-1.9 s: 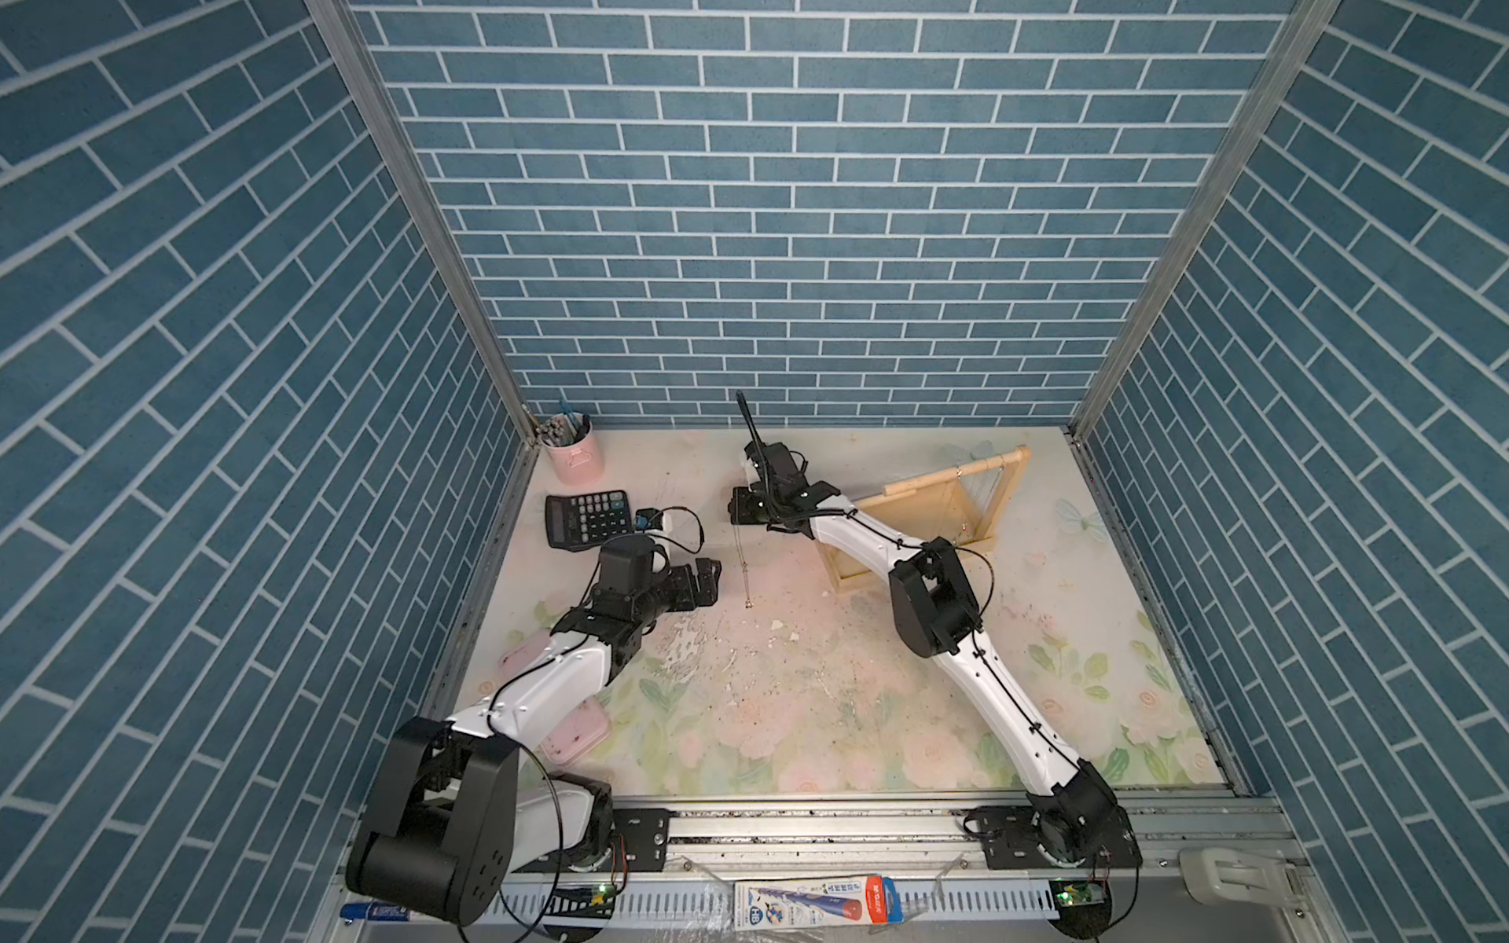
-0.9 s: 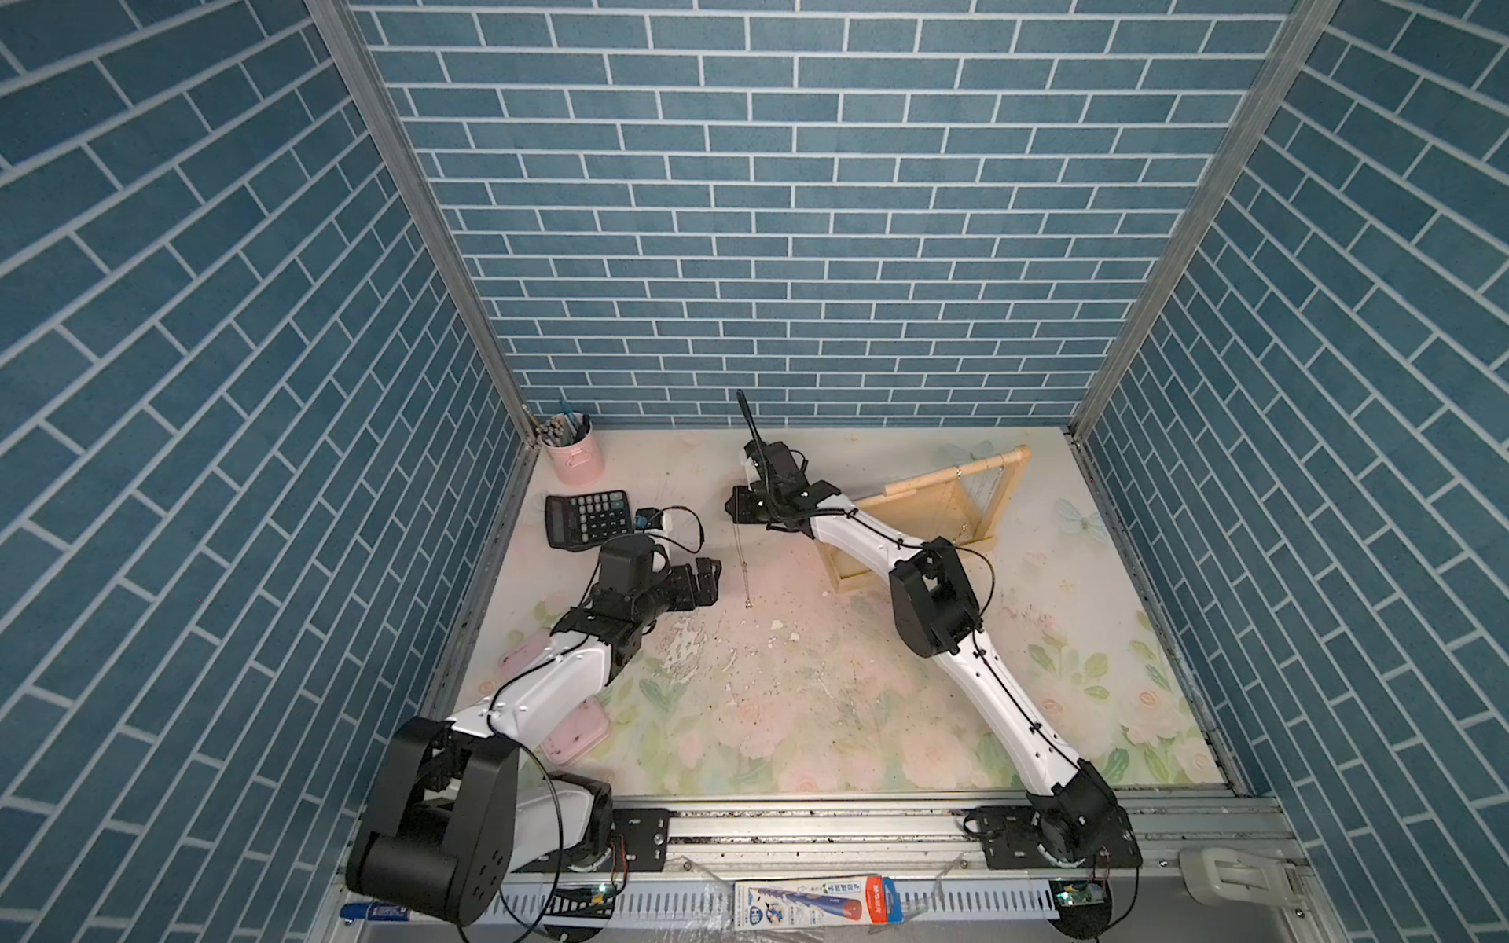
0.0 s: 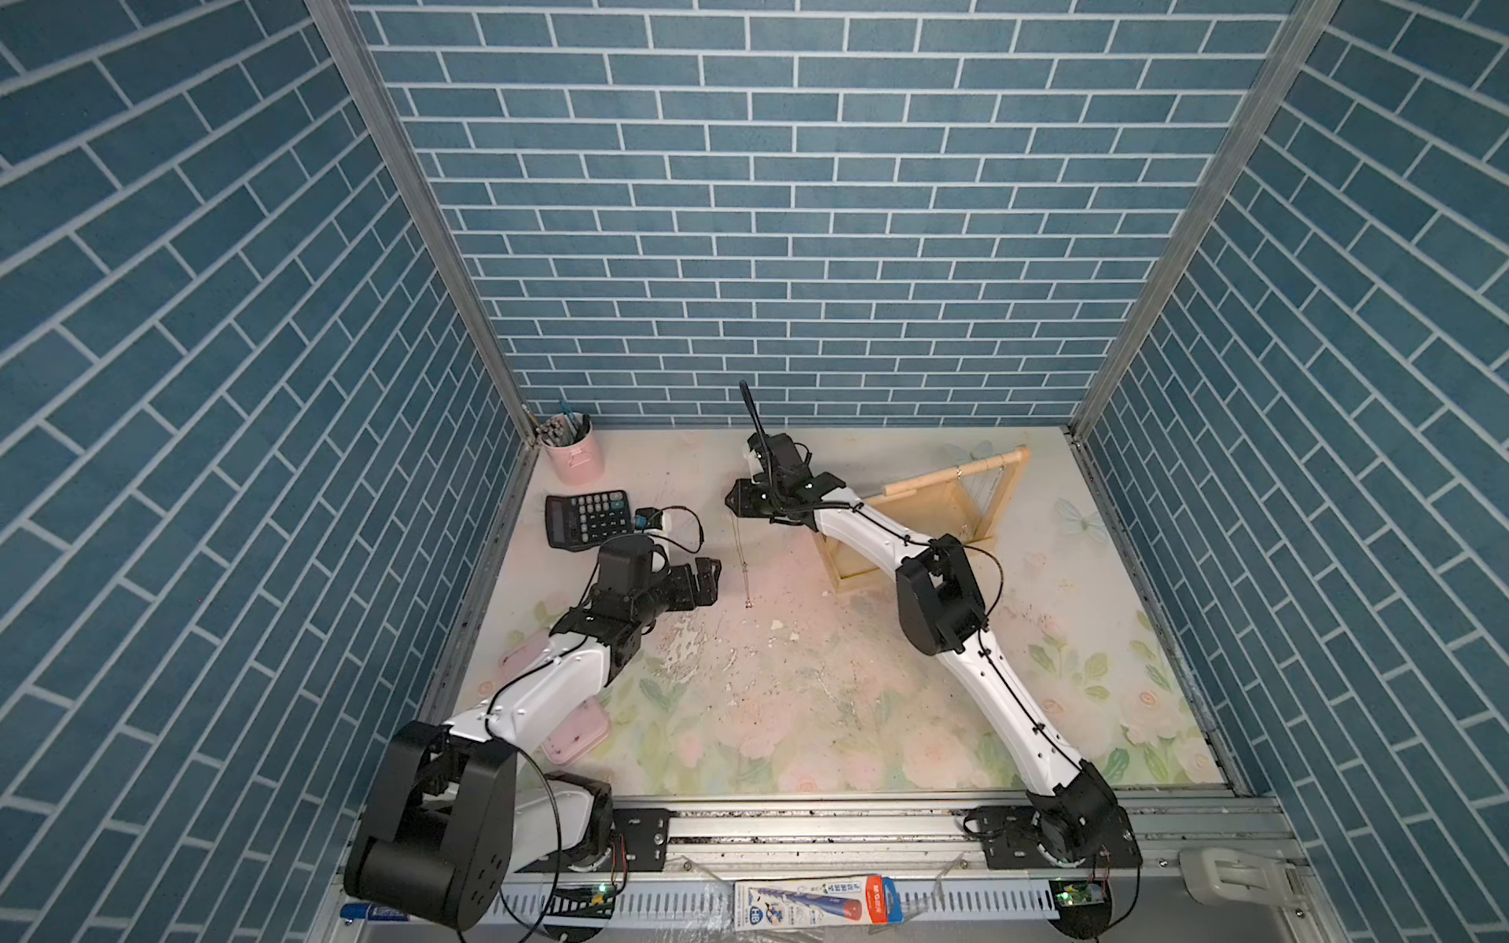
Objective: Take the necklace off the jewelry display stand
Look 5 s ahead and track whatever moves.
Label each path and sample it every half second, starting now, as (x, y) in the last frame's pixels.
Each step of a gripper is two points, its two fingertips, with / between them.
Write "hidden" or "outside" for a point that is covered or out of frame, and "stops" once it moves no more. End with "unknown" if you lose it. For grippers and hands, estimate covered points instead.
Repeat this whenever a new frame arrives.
robot's left gripper: (668, 569)/(720, 566) (666, 558)/(718, 554) (657, 524)/(715, 519) (729, 471)/(793, 498) (833, 436)/(880, 488) (856, 425)/(908, 476) (862, 445)/(920, 481) (864, 462)/(922, 495) stops
robot's right gripper: (725, 500)/(737, 500) (718, 478)/(742, 479) (748, 427)/(783, 427) (874, 425)/(920, 426) (963, 451)/(1002, 456) (964, 476)/(989, 481) (954, 475)/(974, 478) (956, 466)/(970, 469) stops

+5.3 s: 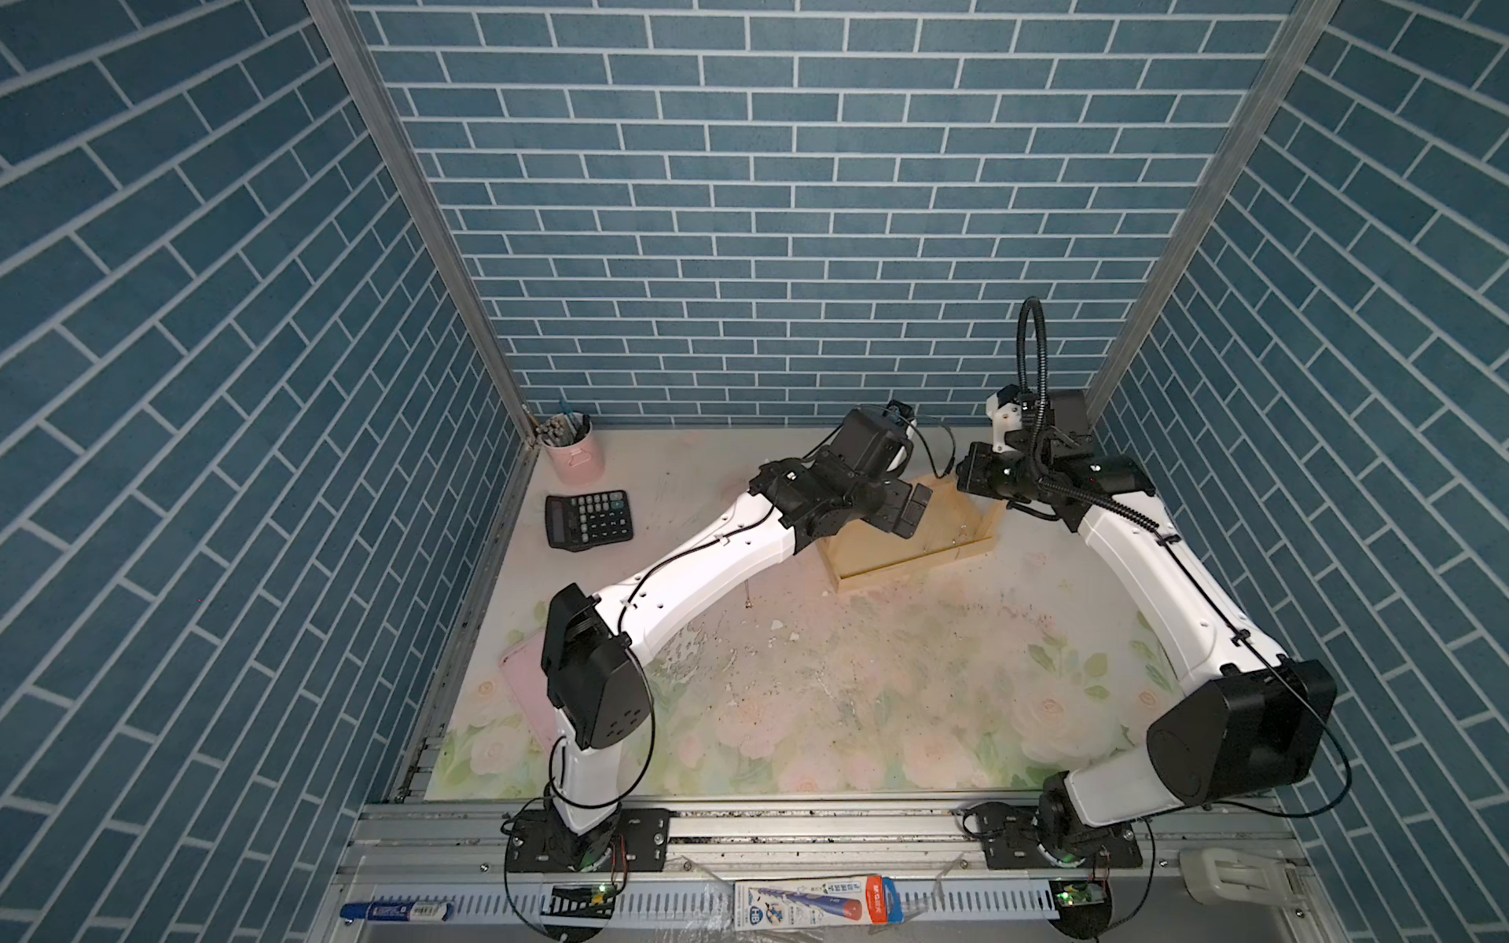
robot's left gripper: (861, 472)/(920, 500) (858, 479)/(917, 507) (858, 481)/(917, 506) (852, 483)/(910, 507) (850, 483)/(908, 507) (850, 484)/(908, 507) (850, 487)/(908, 510) (848, 489)/(906, 510) (837, 495)/(896, 513) (836, 500)/(894, 518) (833, 507)/(890, 518)

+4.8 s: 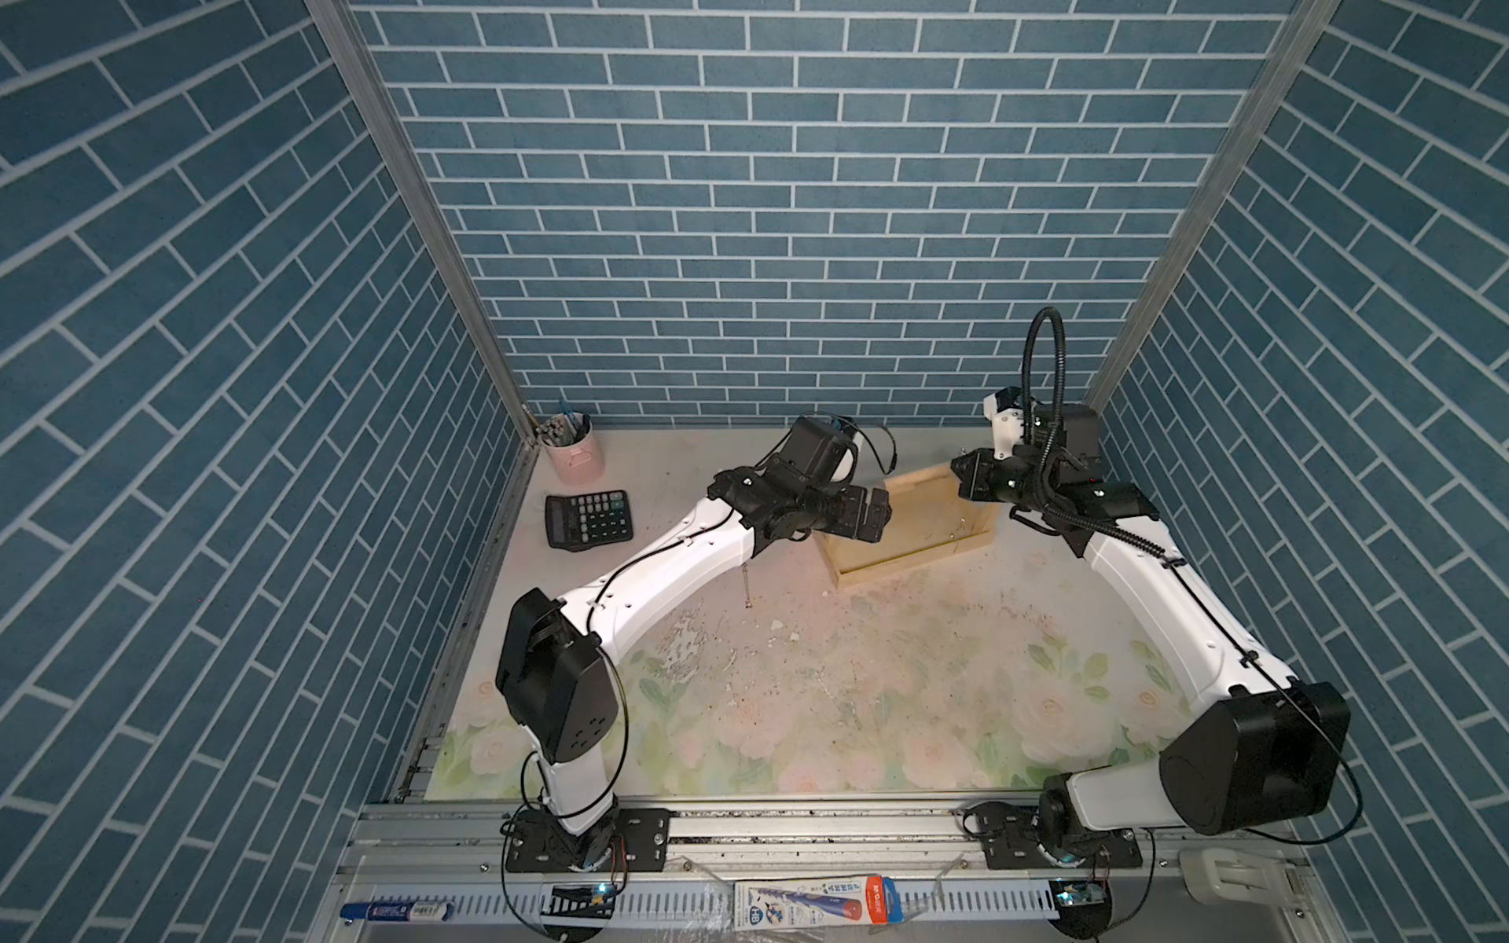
thin chain necklace: (957, 495) (955, 488) (938, 483) (903, 474) (884, 464) (865, 457) (856, 457) (851, 455) stops
robot's left gripper: (832, 502)/(890, 514) (829, 512)/(885, 519) (818, 509)/(875, 513) (792, 519)/(849, 519) (805, 513)/(856, 508) (804, 518)/(852, 511) (801, 510)/(848, 502) (803, 508)/(849, 501) (804, 509)/(850, 502) (798, 513)/(847, 507) (791, 509)/(840, 501)
robot's right gripper: (955, 464)/(956, 464) (956, 451)/(957, 451) (937, 443)/(938, 443) (904, 433)/(905, 433) (885, 418)/(885, 418) (868, 407)/(868, 407) (858, 409)/(859, 409) (854, 406)/(855, 405) stops

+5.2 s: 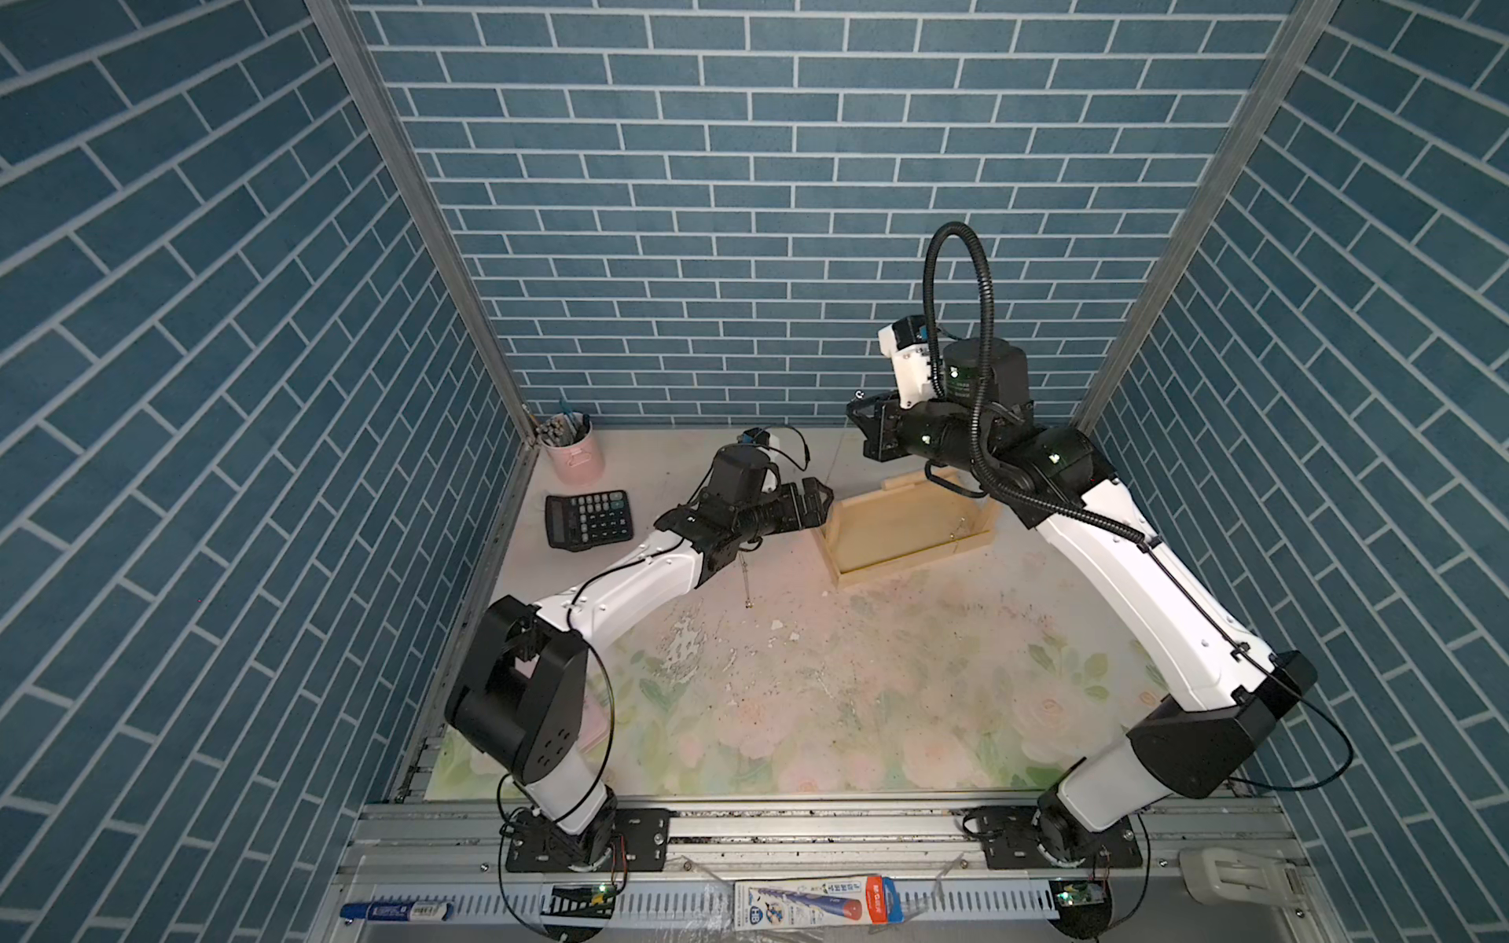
robot's left gripper: (783, 504)/(832, 494) (775, 503)/(823, 494) (776, 502)/(823, 492) (781, 516)/(825, 506) (822, 510)/(860, 507) (838, 500)/(868, 498) (843, 499)/(865, 497) (850, 498)/(864, 498) (851, 503)/(863, 503) stops

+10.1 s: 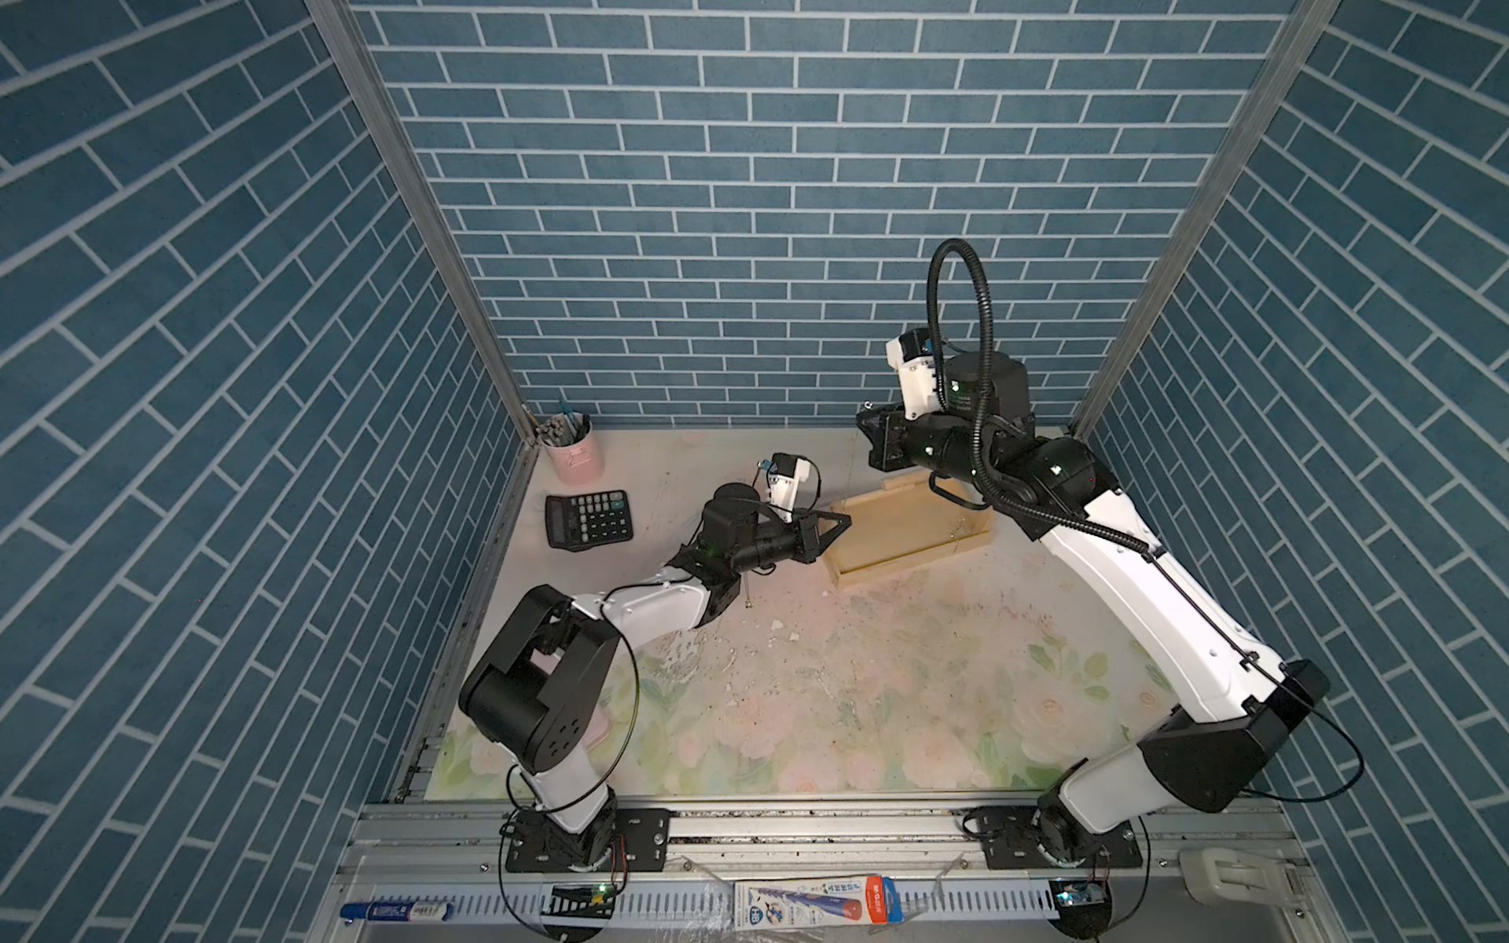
thin chain necklace: (851, 472) (811, 500) (771, 528) (740, 550) (727, 561) stops
robot's left gripper: (850, 521)/(851, 521) (824, 565)/(825, 565) (770, 596)/(771, 596) (740, 605)/(741, 604) (735, 615)/(736, 615) (736, 612)/(737, 612) stops
robot's right gripper: (858, 419)/(859, 419) (827, 456)/(828, 456) (781, 483)/(781, 483) (738, 495)/(739, 495) (716, 512)/(717, 512) stops

